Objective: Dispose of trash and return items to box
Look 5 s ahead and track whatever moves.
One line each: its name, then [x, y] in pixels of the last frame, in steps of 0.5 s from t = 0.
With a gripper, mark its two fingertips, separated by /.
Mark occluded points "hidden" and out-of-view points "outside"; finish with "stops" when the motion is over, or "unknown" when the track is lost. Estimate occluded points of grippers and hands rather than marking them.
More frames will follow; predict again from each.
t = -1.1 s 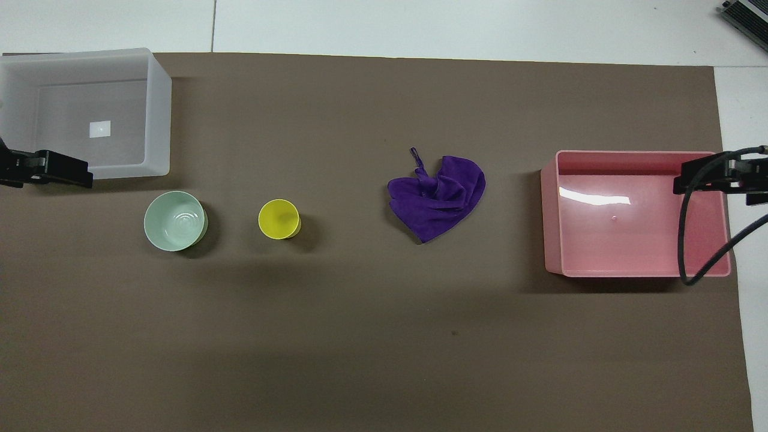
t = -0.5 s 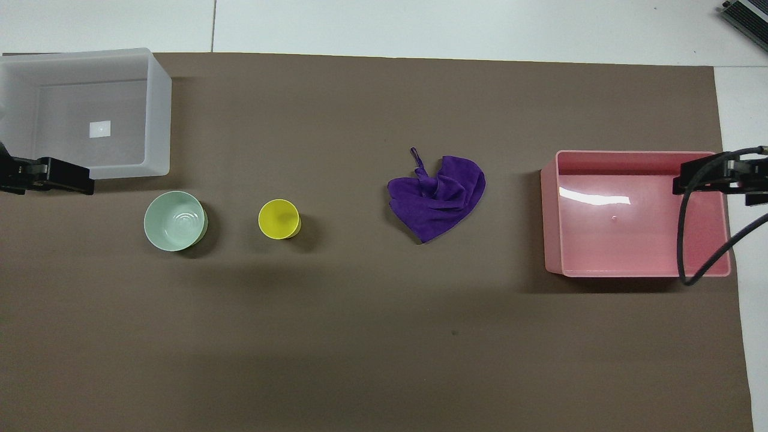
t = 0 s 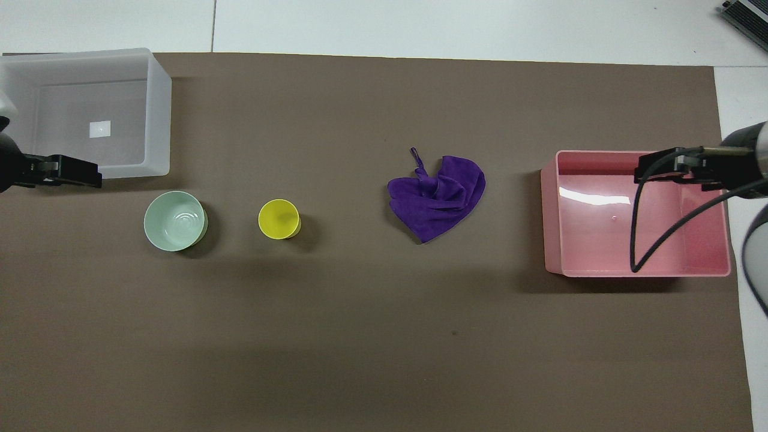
pale green bowl: [175, 221] [175, 221] [175, 221] [180, 221] [172, 208] [110, 156] [96, 132] [89, 94] [110, 109] stops
purple cloth: [436, 197] [436, 197] [436, 197] [436, 197] [436, 197] [437, 199] [450, 194] [484, 181] [599, 180] [613, 206] [610, 212]
robot's left gripper: [104, 180]/[43, 181] [146, 200]/[95, 200] [172, 212]/[128, 212] [169, 215]/[150, 215] [141, 207]/[140, 207] [75, 162]/[74, 162] [44, 107]/[43, 107] [67, 103]/[66, 104] [84, 114]/[79, 115] [102, 93]/[58, 97] [167, 132]/[117, 132]
robot's right gripper: [678, 178]/[616, 173] [552, 161]/[501, 162] [480, 166]/[438, 170] [458, 178]/[418, 183] [448, 193]/[419, 197] [434, 195]/[430, 196] [472, 174]/[468, 174] [537, 149]/[532, 149] [657, 157]/[653, 157] [643, 190]/[639, 190] [623, 208]/[619, 207]

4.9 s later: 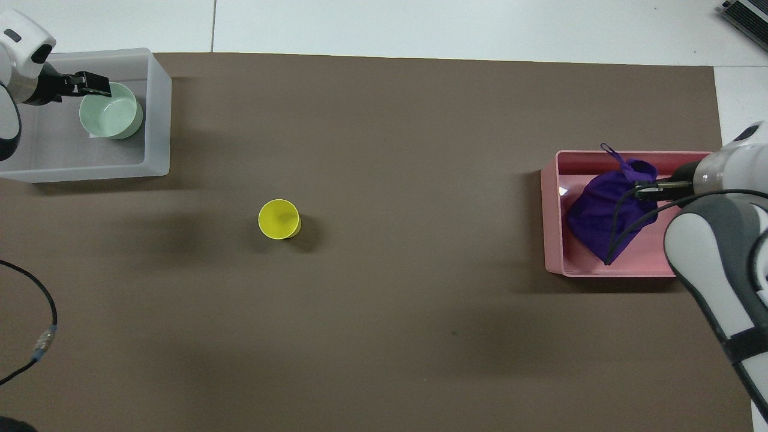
yellow cup: [280, 220] [280, 220] [280, 220] [280, 220] [280, 213] [140, 124] [88, 103] [99, 107] [106, 113] stops
robot's left gripper: [147, 115]/[97, 116] [239, 175]/[193, 172] [273, 204]/[238, 202] [271, 214]/[256, 213] [228, 179]/[227, 179] [93, 119]/[92, 119] [65, 109]/[64, 109] [91, 114]/[83, 116] [109, 99]/[63, 103] [101, 119]/[41, 116] [76, 148]/[11, 144]
robot's right gripper: [623, 206]/[619, 206] [631, 209]/[614, 208] [665, 191]/[618, 190] [679, 183]/[622, 180] [753, 198]/[685, 192] [752, 202]/[684, 196] [748, 203]/[680, 198] [746, 204]/[678, 199] stops

